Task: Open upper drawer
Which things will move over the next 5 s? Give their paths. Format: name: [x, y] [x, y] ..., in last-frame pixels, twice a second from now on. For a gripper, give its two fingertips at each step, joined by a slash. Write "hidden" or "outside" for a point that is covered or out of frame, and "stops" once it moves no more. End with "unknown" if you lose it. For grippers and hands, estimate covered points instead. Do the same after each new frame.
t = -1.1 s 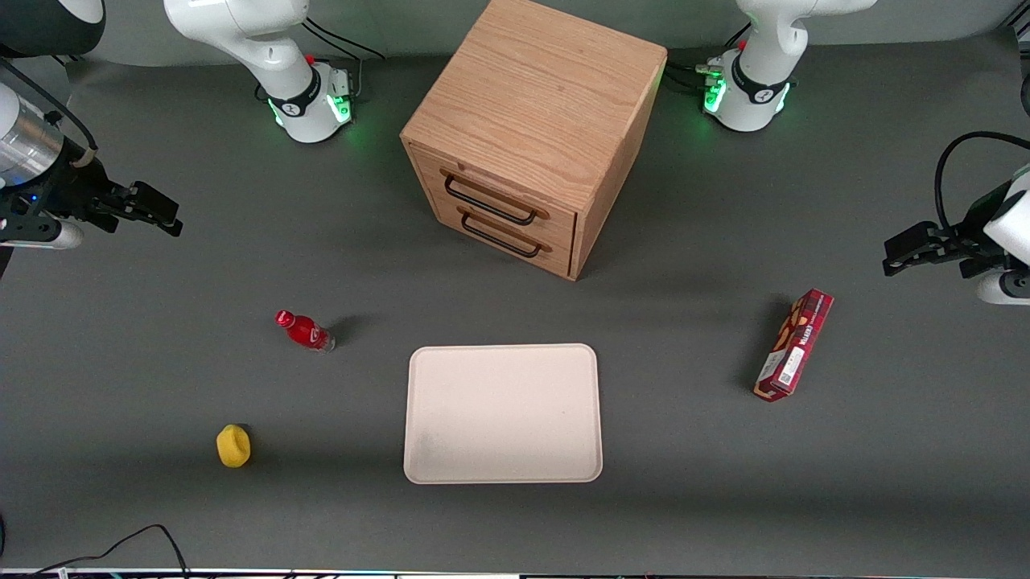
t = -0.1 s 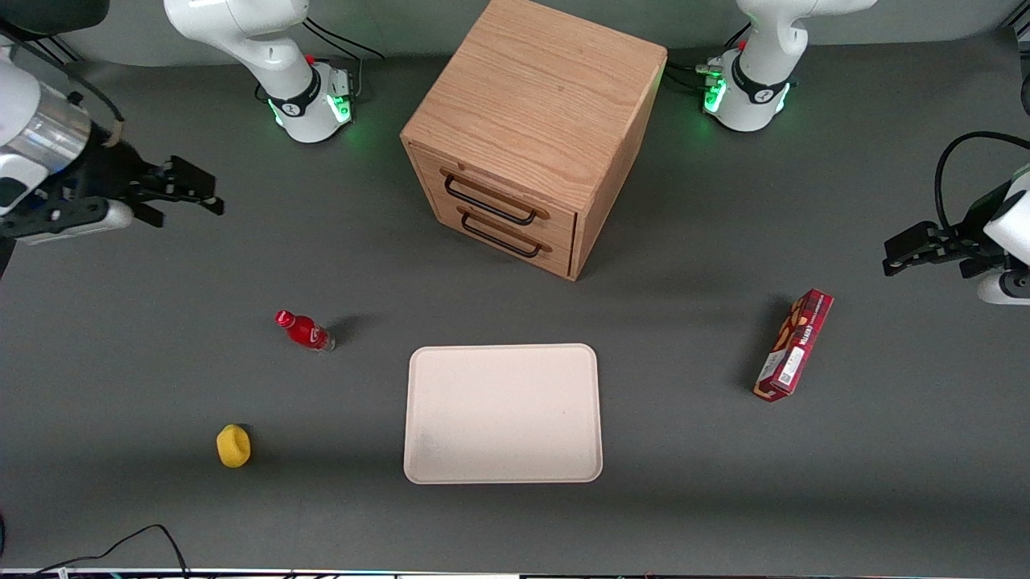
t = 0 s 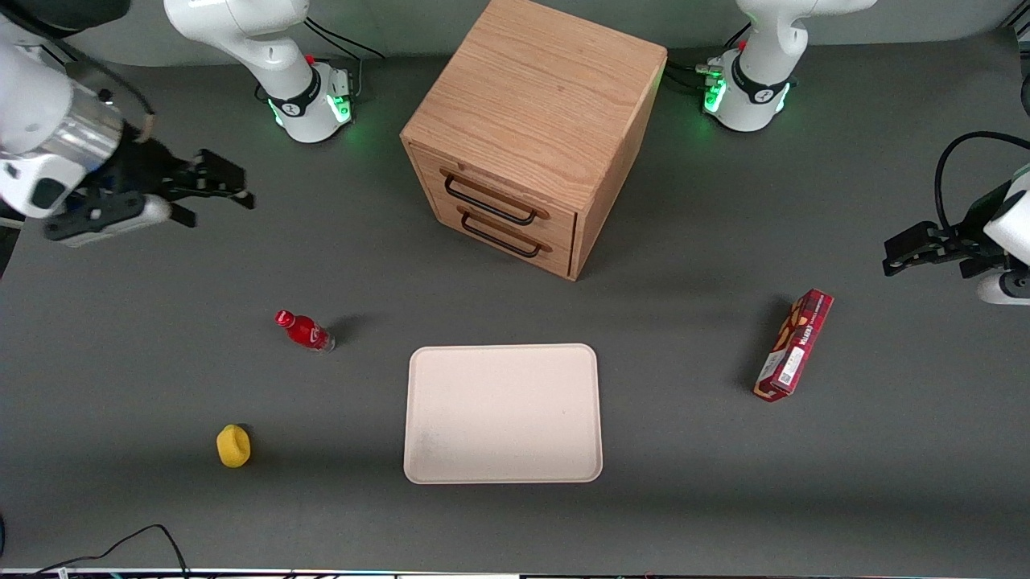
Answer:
wooden upper drawer with black handle: [525, 137] [525, 137] [525, 137] [525, 137] [525, 137] [524, 138] [507, 169] [494, 194] [483, 213] [472, 234] [467, 243]
gripper: [202, 222]/[255, 204] [352, 229]/[382, 179] [438, 248]/[456, 199] [468, 249]/[483, 202] [479, 247]/[494, 201] [485, 253]/[500, 208] [467, 297]/[485, 252] [439, 321]/[458, 276] [418, 340]/[441, 296] [397, 361]/[422, 316] [392, 375]/[418, 332]

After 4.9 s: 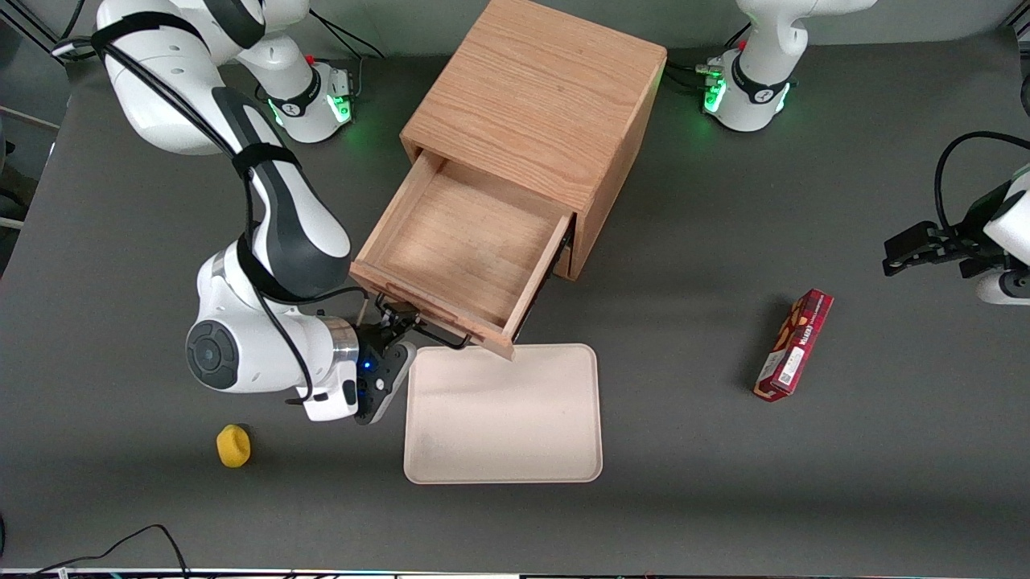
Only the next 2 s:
wooden upper drawer with black handle: [468, 241] [464, 250] [460, 258] stops
gripper: [396, 370]/[422, 326] [380, 392]/[407, 349] [365, 394]/[394, 348] [280, 355]/[334, 321] [186, 292]/[247, 284]

